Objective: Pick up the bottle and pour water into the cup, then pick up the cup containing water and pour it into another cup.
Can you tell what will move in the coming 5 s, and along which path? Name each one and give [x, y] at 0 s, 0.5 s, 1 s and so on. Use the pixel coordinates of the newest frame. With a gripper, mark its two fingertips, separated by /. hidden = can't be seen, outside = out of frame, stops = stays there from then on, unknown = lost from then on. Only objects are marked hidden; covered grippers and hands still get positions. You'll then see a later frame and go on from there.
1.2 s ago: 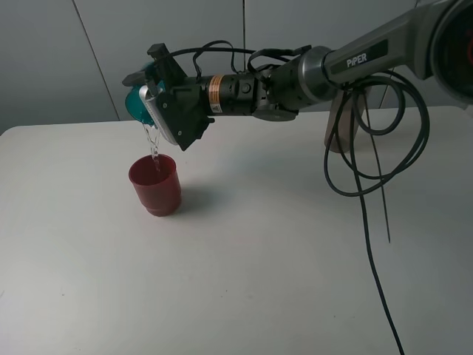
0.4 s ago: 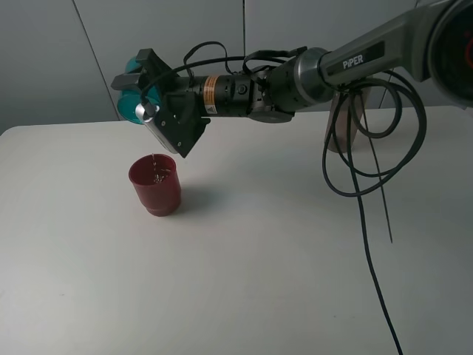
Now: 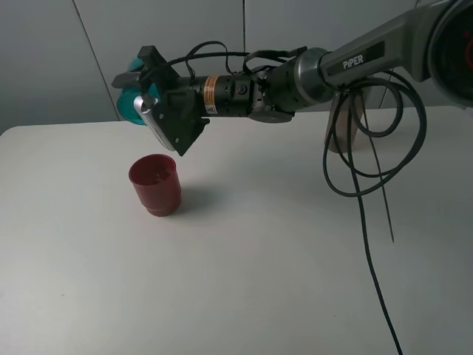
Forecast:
teal translucent cup: [139, 92] [143, 90] [202, 107] [217, 122] [221, 136] stops
robot gripper: [112, 84]/[146, 92] [124, 111]/[142, 77] [178, 106]/[198, 96] [194, 121]/[213, 111] [198, 135]/[218, 123] [195, 137]/[220, 121] [204, 139]/[228, 122] [213, 122]/[238, 108] outside outside outside

